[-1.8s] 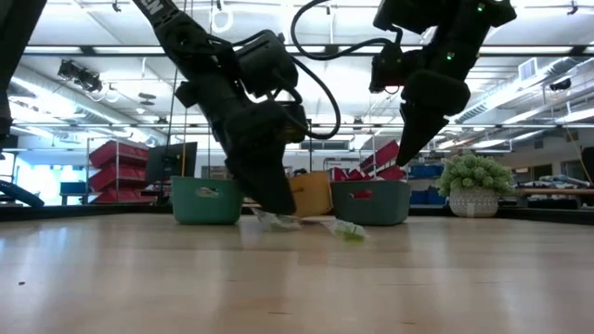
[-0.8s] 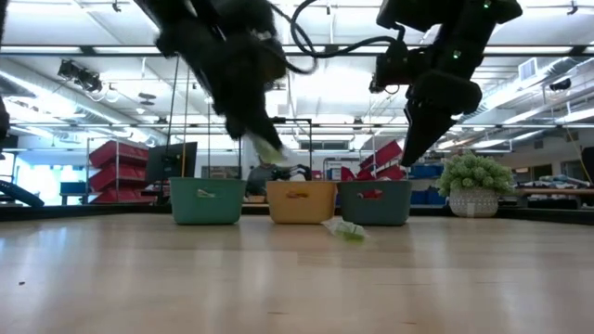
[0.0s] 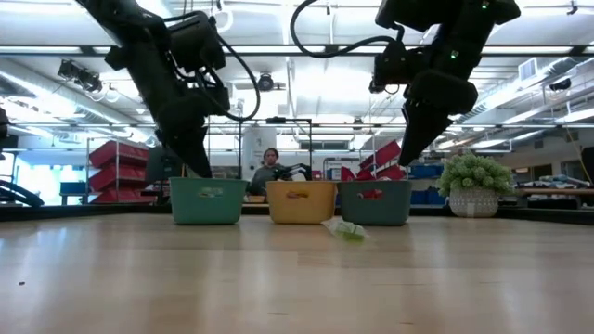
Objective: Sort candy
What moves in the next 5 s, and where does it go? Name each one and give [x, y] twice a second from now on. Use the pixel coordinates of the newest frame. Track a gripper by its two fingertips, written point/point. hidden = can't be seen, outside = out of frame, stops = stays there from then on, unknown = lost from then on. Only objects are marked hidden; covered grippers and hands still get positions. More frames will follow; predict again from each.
green wrapped candy: [347, 231] [347, 231] [347, 231] [334, 230] [305, 227] [290, 225] [290, 207] [271, 170] [211, 162] [207, 194] hidden
robot's left gripper: [208, 182]/[208, 181] [219, 163]/[216, 161] [253, 126]/[253, 125] [250, 180]/[250, 179] [263, 172]/[253, 170] [281, 210]/[266, 217] [281, 231]/[279, 232] [258, 159]/[258, 159] [196, 156]/[196, 156] [198, 157]/[191, 162] [235, 143]/[235, 143]
robot's right gripper: [404, 164]/[403, 163] [410, 162]/[408, 162] [395, 162]/[395, 163] [365, 220]/[365, 220] [311, 223]/[311, 223] [298, 212]/[298, 212] [303, 197]/[303, 197] [340, 142]/[340, 142] [342, 130]/[342, 130] [343, 135]/[343, 135] [407, 117]/[407, 117]

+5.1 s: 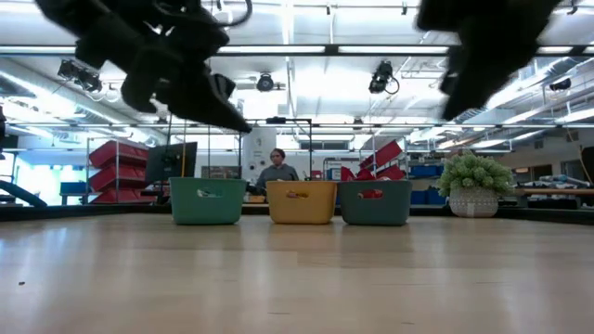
green wrapped candy: hidden hidden hidden hidden hidden hidden [493, 199] [344, 161] [223, 136] [218, 162] [212, 188]
robot's left gripper: [248, 132]/[248, 132] [264, 102]/[264, 102] [258, 117]/[258, 117] [253, 128]/[253, 128] [250, 134]/[250, 134] [254, 129]/[254, 129] [243, 109]/[243, 109] [215, 73]/[215, 73] [202, 36]/[202, 36] stops
robot's right gripper: [440, 116]/[440, 116] outside outside outside outside outside [507, 203]/[507, 203] [306, 105]/[306, 105] [224, 135]/[224, 135] [214, 175]/[222, 176] [310, 130]/[310, 131]

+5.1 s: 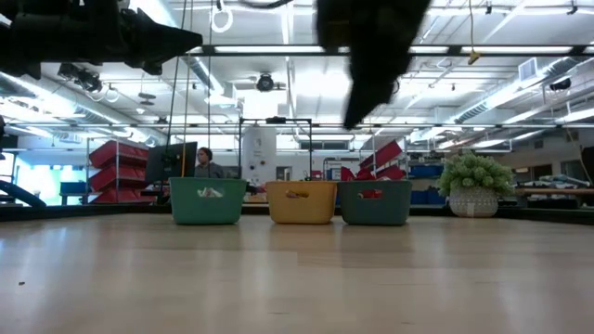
robot's left gripper: [202, 39]/[202, 39] [202, 39]/[202, 39] [202, 44]/[202, 44] [202, 51]/[202, 51] [202, 53]/[202, 53] [202, 54]/[202, 54] [202, 58]/[202, 58] [202, 57]/[202, 57] [203, 51]/[203, 51] [203, 54]/[203, 54] [212, 82]/[212, 82]
robot's right gripper: [341, 125]/[341, 125] outside outside outside outside outside outside outside outside [511, 210]/[511, 210] [307, 113]/[307, 113]

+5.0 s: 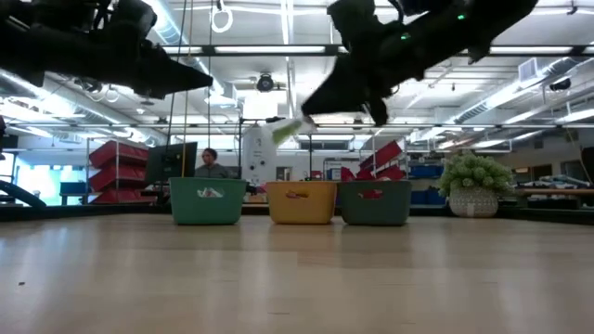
green wrapped candy: [211, 193] [211, 193] [211, 193] [211, 193] [211, 193] [211, 193] [211, 193] [211, 193] [202, 193] [192, 193] [188, 193]
green wrapped candy: [289, 130] [262, 180] [257, 187] [257, 187] [257, 192] [257, 200] [257, 205] [257, 205] [254, 211] [244, 214] [239, 214]
green plastic bin: [208, 201] [208, 201] [208, 201] [208, 201] [208, 201] [208, 201] [208, 201] [208, 201] [201, 201] [190, 200] [186, 200]
robot's left gripper: [212, 82]/[212, 82] [207, 109]/[207, 109] [206, 110]/[206, 110] [204, 114]/[204, 114] [204, 116]/[204, 116] [204, 116]/[204, 116] [200, 124]/[200, 124] [200, 124]/[200, 124] [199, 127]/[199, 127] stops
robot's right gripper: [307, 113]/[307, 113] [239, 117]/[239, 117] [235, 138]/[238, 139] [250, 159]/[260, 159] [250, 186]/[259, 186] [240, 167]/[240, 167] [253, 175]/[258, 172] [251, 177]/[256, 173] [252, 203]/[256, 198] [267, 192]/[268, 192] [264, 180]/[266, 179]

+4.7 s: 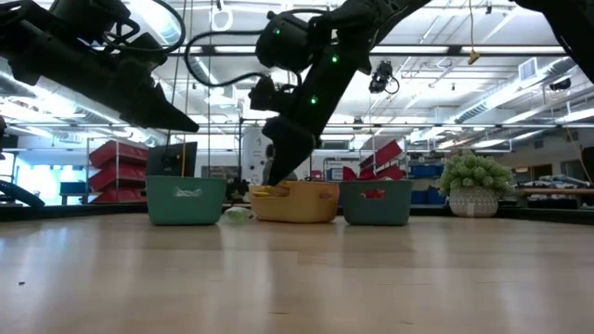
green wrapped candy: [239, 214] [239, 214] [239, 203] [234, 182] [206, 167] [190, 192] hidden hidden hidden hidden hidden
yellow plastic bin: [294, 201] [294, 201] [295, 201] [296, 201] [296, 201] [296, 201] [296, 201] [296, 201] [287, 202] [280, 202] [279, 202]
robot's left gripper: [197, 129]/[197, 129] [196, 130]/[196, 130] [195, 131]/[195, 131] [193, 118]/[193, 118] [175, 137]/[175, 137] [154, 164]/[154, 164] [131, 189]/[131, 189] [153, 186]/[153, 185] [169, 168]/[169, 168] [171, 109]/[171, 109] [155, 190]/[155, 190]
robot's right gripper: [271, 182]/[271, 182] [237, 178]/[246, 177] [242, 212]/[253, 209] [253, 170]/[254, 170] [210, 152]/[210, 152] [199, 151]/[208, 156] [271, 132]/[272, 132] [336, 172]/[336, 172] [324, 182]/[324, 182] [313, 176]/[313, 176] [321, 170]/[321, 170]

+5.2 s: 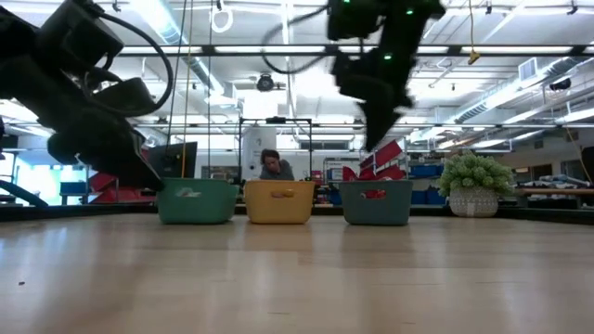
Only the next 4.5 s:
yellow plastic bin: [279, 202] [279, 202] [278, 202] [278, 202] [276, 202] [271, 202] [266, 201] [261, 201] stops
dark teal plastic bin: [376, 202] [373, 202] [360, 202] [350, 202] [346, 202] [340, 202] [334, 202] [330, 202] stops
robot's left gripper: [161, 189]/[161, 189] [162, 188]/[162, 188] [163, 187]/[163, 187] [162, 188]/[162, 188] [171, 154]/[171, 154] [163, 142]/[163, 142] [162, 138]/[162, 138] [160, 135]/[160, 135] [176, 78]/[176, 78] [188, 43]/[188, 43]
robot's right gripper: [359, 153]/[359, 153] [422, 195]/[422, 195] [368, 187]/[368, 187] [420, 193]/[420, 193] [370, 180]/[370, 180] [355, 185]/[355, 185] [388, 184]/[388, 184] [372, 182]/[372, 182] [357, 145]/[357, 145] [370, 107]/[370, 107]

